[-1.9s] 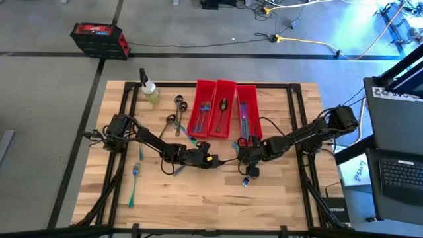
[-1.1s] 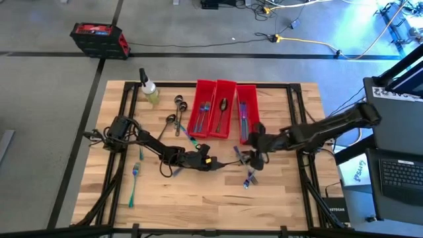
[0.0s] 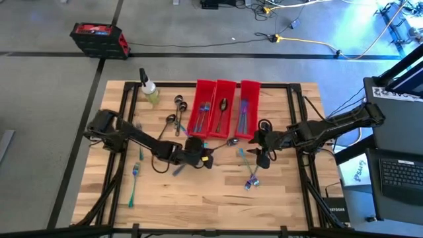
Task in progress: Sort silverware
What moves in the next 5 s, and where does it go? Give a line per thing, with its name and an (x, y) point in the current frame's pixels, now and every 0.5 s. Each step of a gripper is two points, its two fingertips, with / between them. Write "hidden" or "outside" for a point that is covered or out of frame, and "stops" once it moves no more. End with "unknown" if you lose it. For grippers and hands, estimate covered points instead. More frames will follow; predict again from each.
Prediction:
dark metal spoon: (223, 145) (219, 147) (215, 127) (216, 114) (218, 106) (219, 101) (220, 97) (222, 107) (223, 112) stops
robot's left gripper: (214, 149)/(214, 150) (208, 150)/(208, 150) (207, 135)/(207, 135) (211, 119)/(211, 119) (211, 110)/(211, 110) (213, 112)/(213, 112) (217, 102)/(217, 102) (224, 119)/(224, 119) stops
robot's right gripper: (247, 151)/(248, 144) (247, 151)/(248, 144) (249, 160)/(249, 153) stops

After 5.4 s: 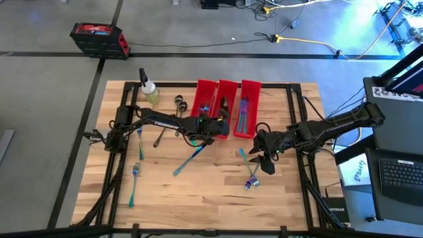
robot's left gripper: (224, 122)/(224, 122) (223, 122)/(224, 122) (223, 121)/(223, 121) (221, 122)/(222, 121) (220, 125)/(222, 122) (219, 129)/(221, 125) (222, 124)/(224, 120) (222, 124)/(225, 120) (224, 118)/(226, 115) (222, 125)/(225, 121) (221, 124)/(223, 120)

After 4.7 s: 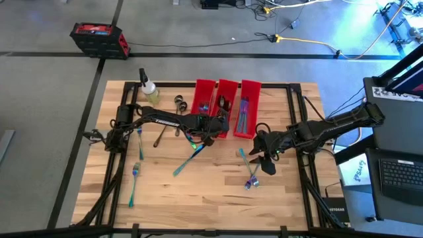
robot's left gripper: (222, 126)/(225, 123) (222, 117)/(224, 114) (231, 108)/(235, 108) (211, 114)/(216, 118) (178, 112)/(182, 118) (178, 117)/(181, 123) (179, 121)/(182, 127) (179, 121)/(182, 127) (179, 121)/(182, 127) (180, 118)/(183, 123) (195, 133)/(195, 139)

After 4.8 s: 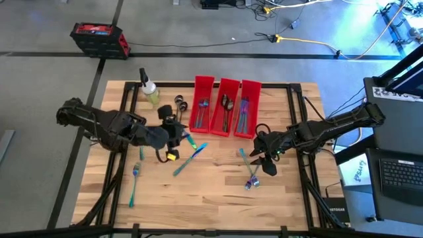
iridescent fork: (133, 184) (133, 184) (133, 184) (133, 184) (133, 184) (133, 184) (133, 184) (136, 179) (150, 157) (162, 138) (166, 131)
robot's left gripper: (187, 126)/(189, 132) (194, 147)/(194, 152) (148, 162)/(152, 166) (137, 177)/(142, 178) (132, 179)/(137, 180) (133, 177)/(137, 178) (135, 178)/(138, 178) (137, 179)/(137, 179) (164, 167)/(164, 167) (164, 129)/(164, 129) (165, 126)/(165, 126)
robot's right gripper: (250, 163)/(250, 157) (247, 159)/(247, 152) (240, 151)/(240, 144) (231, 153)/(231, 145) (228, 144)/(229, 137) (227, 143)/(229, 135) (228, 142)/(229, 135) (228, 142)/(229, 135) (223, 140)/(223, 132) (231, 130)/(228, 126) (207, 137)/(205, 131)

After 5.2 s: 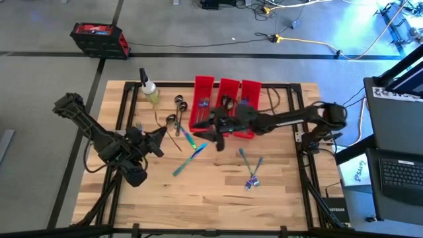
iridescent fork: (166, 132) (171, 136) (176, 137) (179, 136) (180, 136) (181, 136) (182, 136) (182, 137) (182, 137) (182, 130) (189, 111)
robot's left gripper: (166, 127)/(166, 127) (173, 133)/(173, 133) (176, 132)/(176, 132) (180, 131)/(180, 131) (180, 130)/(180, 130) (181, 129)/(181, 129) (179, 129)/(182, 131) (177, 127)/(184, 133) (178, 128)/(185, 134) (179, 127)/(186, 134) (183, 134)/(184, 147)
robot's right gripper: (194, 134)/(193, 128) (177, 142)/(174, 134) (176, 141)/(173, 134) (175, 138)/(174, 135) (177, 136)/(176, 133) (178, 137)/(177, 136) (178, 138)/(178, 138) (180, 140)/(180, 140) (180, 138)/(180, 138) (180, 132)/(180, 132) (183, 120)/(183, 120)

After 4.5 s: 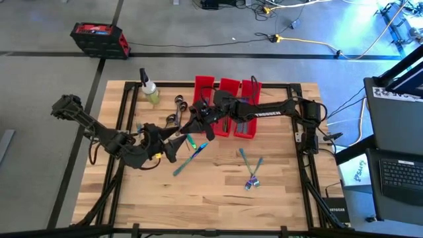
iridescent fork: (182, 130) (189, 111) (195, 92) (199, 86) (202, 88) (204, 93) (203, 99) (202, 105) (201, 108) (201, 111) (200, 113)
robot's left gripper: (179, 127)/(186, 134) (183, 134)/(184, 147) (171, 128)/(168, 142) (164, 128)/(161, 141) (165, 128)/(164, 140) (165, 127)/(164, 139) (164, 125)/(164, 136) (164, 125)/(164, 136) (164, 124)/(165, 136) (171, 135)/(169, 147) (179, 154)/(178, 165)
robot's right gripper: (180, 132)/(180, 132) (183, 120)/(183, 120) (189, 94)/(189, 94) (198, 86)/(198, 86) (200, 86)/(200, 86) (203, 92)/(203, 92) (202, 100)/(202, 100) (200, 102)/(202, 103) (196, 94)/(200, 93) (189, 137)/(189, 133) (189, 158)/(188, 155)

